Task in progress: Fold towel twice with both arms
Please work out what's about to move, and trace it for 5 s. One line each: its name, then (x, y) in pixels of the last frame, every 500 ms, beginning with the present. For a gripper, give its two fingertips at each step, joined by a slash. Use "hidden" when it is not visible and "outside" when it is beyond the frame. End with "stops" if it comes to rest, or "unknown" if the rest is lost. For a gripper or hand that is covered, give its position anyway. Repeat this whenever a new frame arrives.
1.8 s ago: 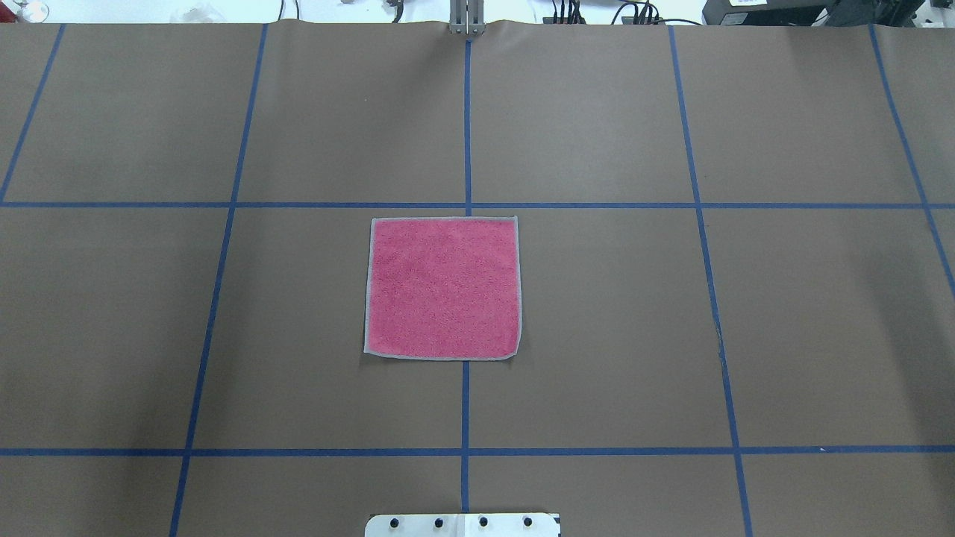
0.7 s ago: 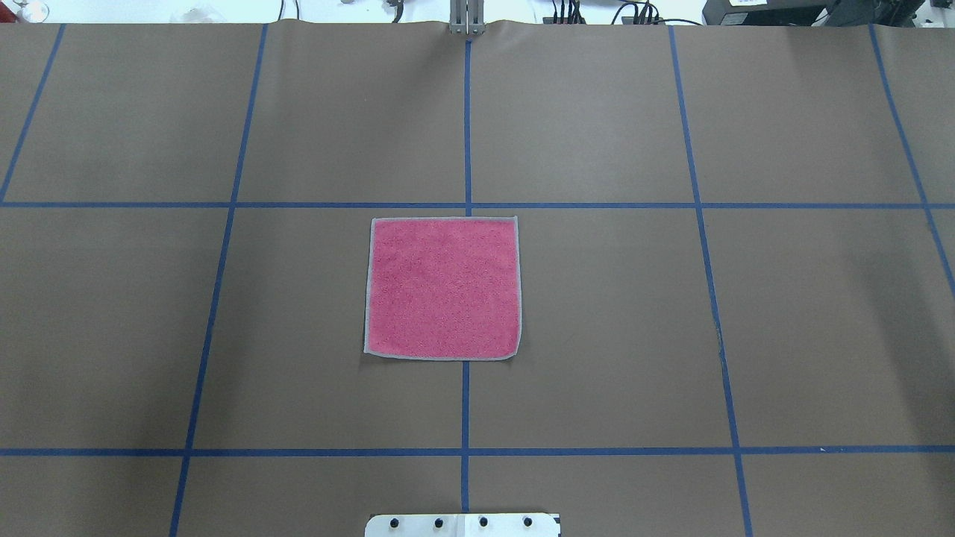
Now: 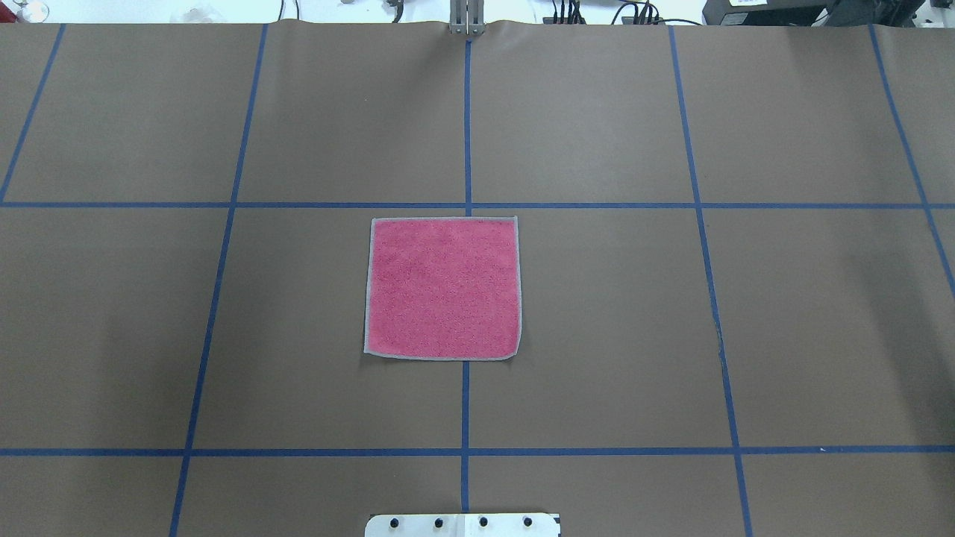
robot's left gripper: outside outside outside/(35, 163) (89, 205)/(135, 193) (191, 241)/(235, 220) (273, 287)/(317, 261) (323, 324)/(370, 298) (335, 345)/(379, 324) (350, 348)/(371, 338) (359, 354)/(377, 344) (367, 350)/(378, 342)
robot's right gripper: outside outside (927, 200)/outside (839, 206)/(884, 225) (744, 213)/(786, 241) (665, 240)/(702, 275) (583, 272)/(621, 307) (521, 316)/(558, 347) (513, 327)/(548, 356) stops

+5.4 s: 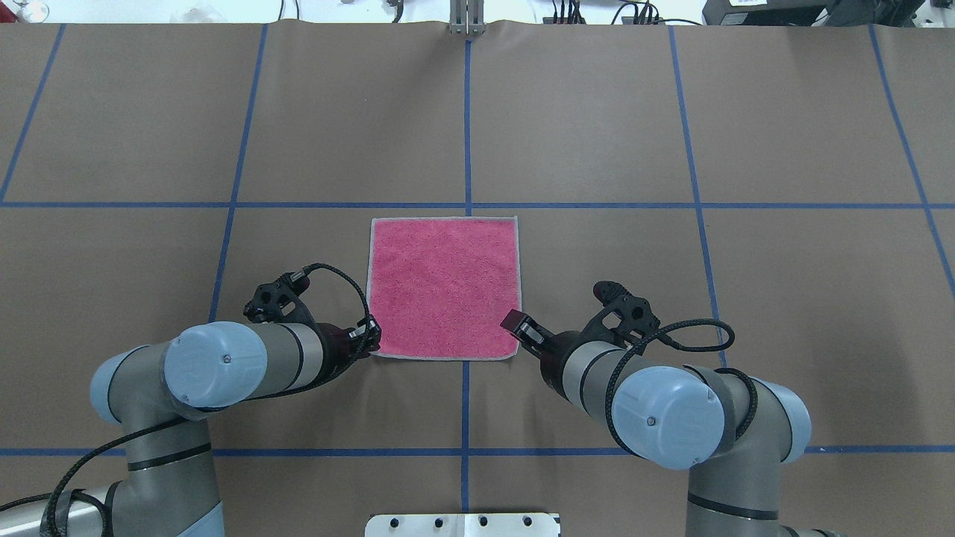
robot's right gripper: (513, 326)/(549, 356) (515, 325)/(551, 355) (515, 340)/(542, 365) (513, 349)/(534, 370) (511, 349)/(528, 365) (513, 343)/(530, 359) (512, 340)/(532, 357) (510, 341)/(523, 353) (514, 344)/(520, 350) (514, 344)/(514, 344) (517, 335)/(517, 335)

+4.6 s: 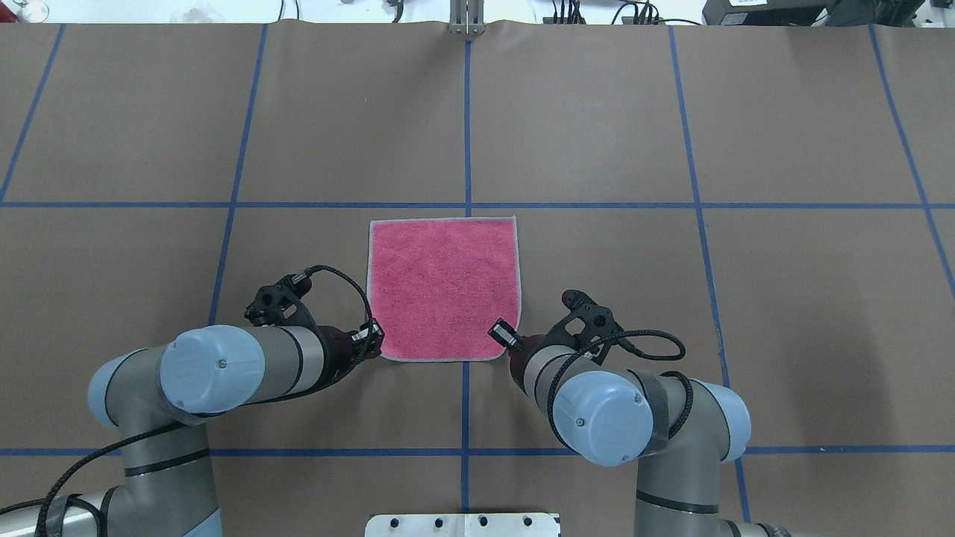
pink and grey towel: (443, 289) (449, 298) (454, 307) (458, 311) (458, 304) (458, 297) (458, 292) stops
robot's left gripper: (377, 349)/(377, 349) (379, 349)/(379, 349) (379, 355)/(379, 355) (383, 351)/(383, 351) (387, 317)/(387, 317) (388, 282)/(389, 282) (394, 267)/(394, 267) (389, 264)/(390, 264) (367, 266)/(400, 246) (358, 271)/(404, 246) (359, 278)/(403, 252)
robot's right gripper: (513, 341)/(513, 341) (522, 339)/(522, 339) (531, 362)/(531, 362) (532, 330)/(532, 330) (532, 289)/(532, 289) (534, 282)/(534, 282) (538, 279)/(538, 279) (539, 276)/(539, 276) (523, 240)/(554, 267) (538, 212)/(585, 242) (606, 176)/(661, 191)

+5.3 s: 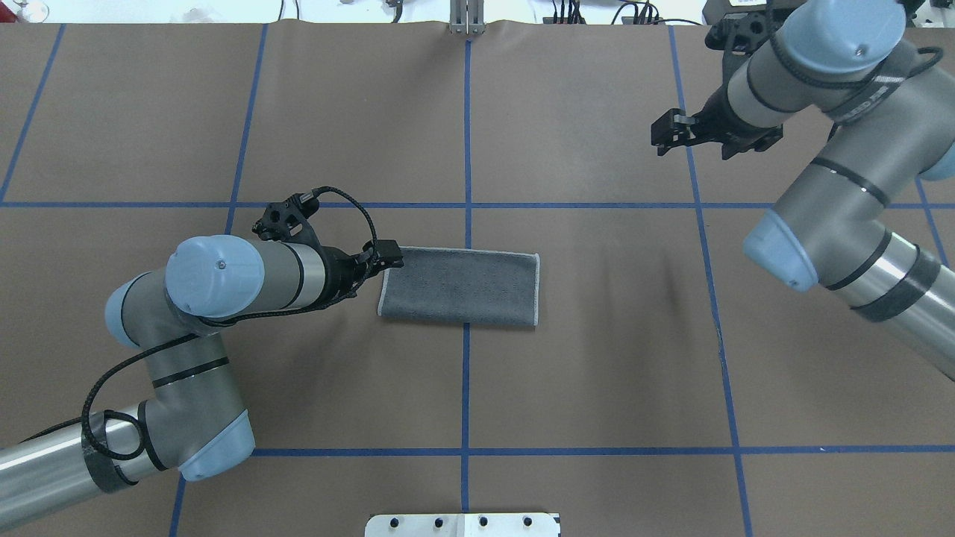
pink and grey towel: (460, 286) (460, 286) (460, 286) (460, 286) (460, 286) (460, 286) (460, 286) (461, 285) (445, 282) (432, 277) (430, 279)
robot's left gripper: (357, 289)/(400, 262) (363, 315)/(403, 290) (373, 319)/(405, 298) (379, 316)/(402, 300) (380, 315)/(399, 302) (381, 314)/(396, 303) (382, 311)/(393, 304) (387, 304)/(388, 303) (368, 284)/(369, 284) (358, 267)/(358, 266) (357, 265)/(357, 265)
robot's right gripper: (665, 152)/(724, 155) (773, 126)/(834, 113) (809, 123)/(869, 108) (812, 124)/(872, 109) (812, 124)/(872, 109) (812, 125)/(873, 109) (812, 124)/(872, 109) (812, 126)/(873, 111) (858, 129)/(919, 113) outside outside

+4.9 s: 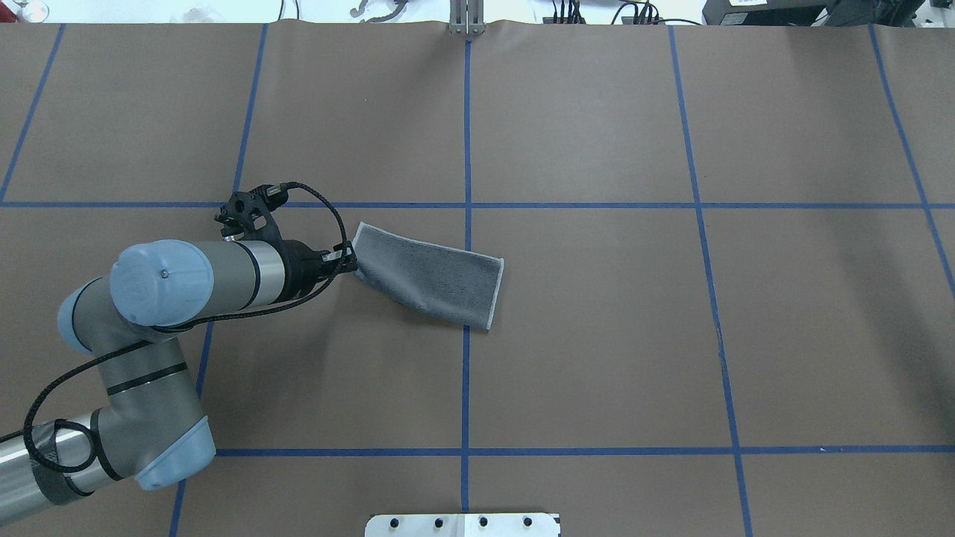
pink and grey towel: (427, 277) (440, 286) (457, 291) (465, 289) stops
robot's left gripper: (354, 264)/(354, 263) (395, 285)/(395, 284) (448, 295)/(449, 295) (486, 289)/(486, 289) (497, 284)/(498, 284) (501, 283)/(507, 282) (488, 284)/(531, 273) (413, 255)/(471, 252) (231, 207)/(288, 219) outside/(52, 188) outside

